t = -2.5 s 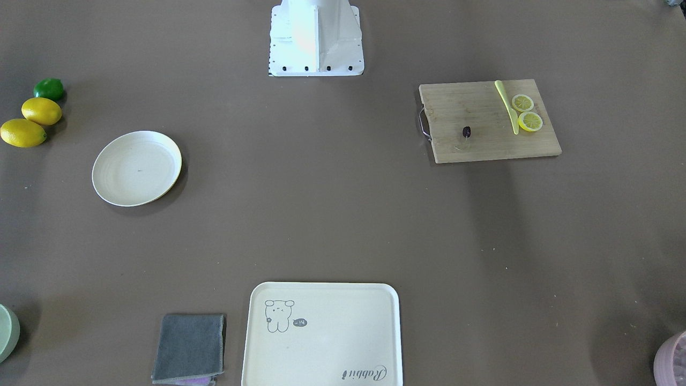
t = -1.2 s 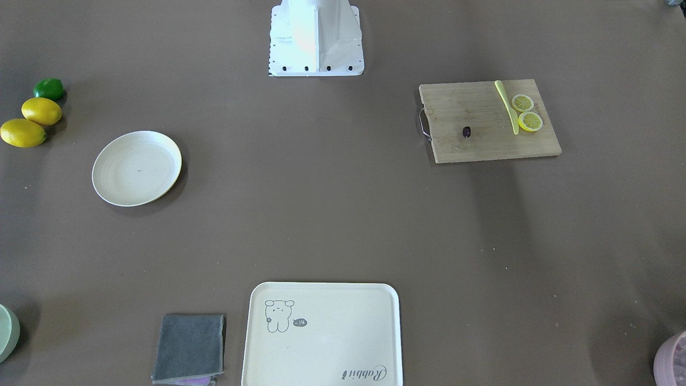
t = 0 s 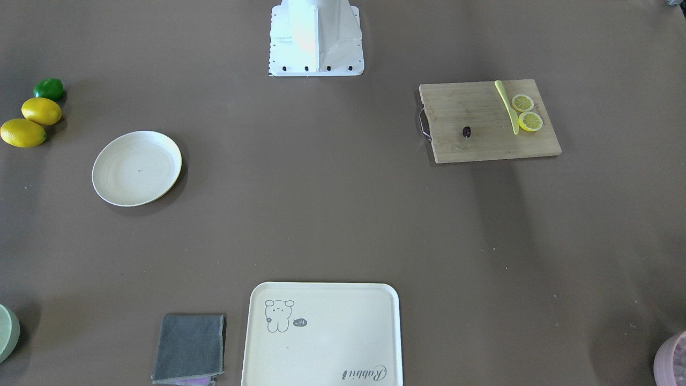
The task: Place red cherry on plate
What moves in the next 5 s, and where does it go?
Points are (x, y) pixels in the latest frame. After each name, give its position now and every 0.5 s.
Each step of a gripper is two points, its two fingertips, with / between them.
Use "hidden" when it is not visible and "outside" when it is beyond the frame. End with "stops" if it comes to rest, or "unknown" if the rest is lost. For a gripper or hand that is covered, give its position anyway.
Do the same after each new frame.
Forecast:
robot's right gripper: outside outside outside outside (63, 173)/(21, 188) (102, 164)/(65, 180) (104, 174)/(67, 188) (109, 179)/(73, 192) (111, 181)/(83, 191) (101, 188)/(97, 190) (106, 183)/(103, 184)

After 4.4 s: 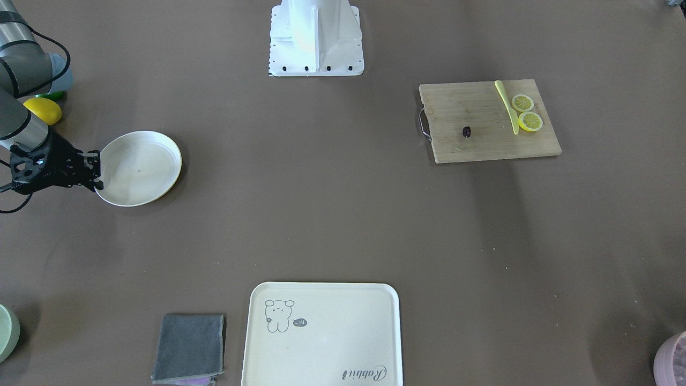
round white plate: (137, 168) (147, 166) (181, 166) (249, 169) (286, 169) (323, 168) (331, 169) stops
robot's left gripper: outside outside outside outside outside outside outside outside outside (663, 154)/(630, 148) (589, 150)/(555, 146)
robot's right gripper: (103, 187)/(95, 190) (103, 186)/(101, 187) (126, 180)/(124, 181) (220, 181)/(218, 181) (277, 174)/(276, 175) (291, 173)/(289, 173) (295, 176)/(270, 181) (258, 194)/(221, 199) (144, 216)/(100, 221) (21, 216)/outside outside

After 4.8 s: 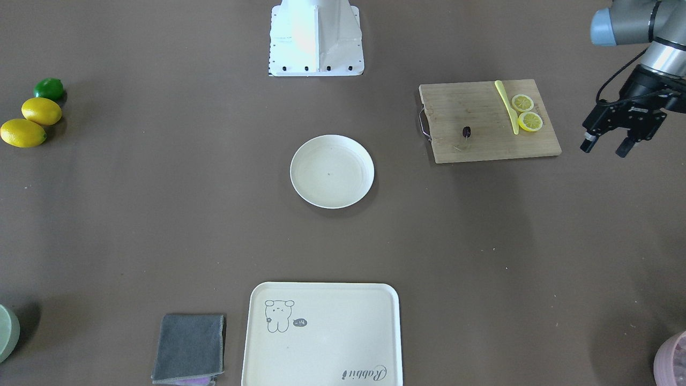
dark red cherry: (466, 132) (466, 132) (466, 132) (466, 132) (466, 132) (466, 132) (466, 132) (466, 132) (461, 134) (447, 142) (415, 151)
robot's left gripper: (618, 156)/(584, 152) (544, 132)/(508, 127) (475, 124)/(441, 118) (474, 126)/(441, 120) (481, 128)/(449, 124) (478, 133)/(451, 129) (475, 135)/(455, 132) (471, 134)/(457, 132) (470, 135)/(468, 135) (474, 143)/(472, 143) (411, 149)/(407, 149)

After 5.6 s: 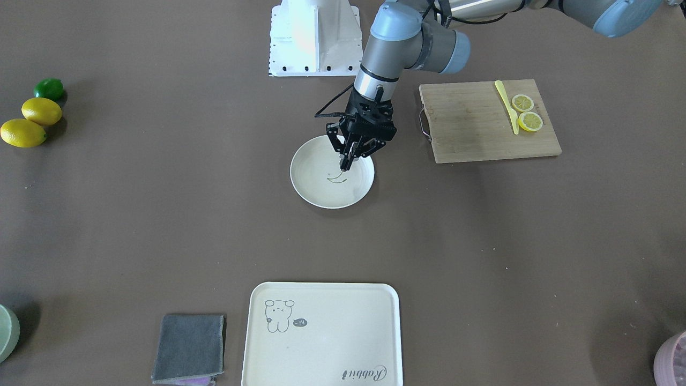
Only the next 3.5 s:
dark red cherry: (345, 165) (339, 178) (337, 183) stops
robot's left gripper: (346, 168)/(343, 168) (344, 176)/(333, 174) (382, 180)/(345, 172) (494, 203)/(450, 199) (588, 216)/(543, 218) outside/(644, 189) outside outside

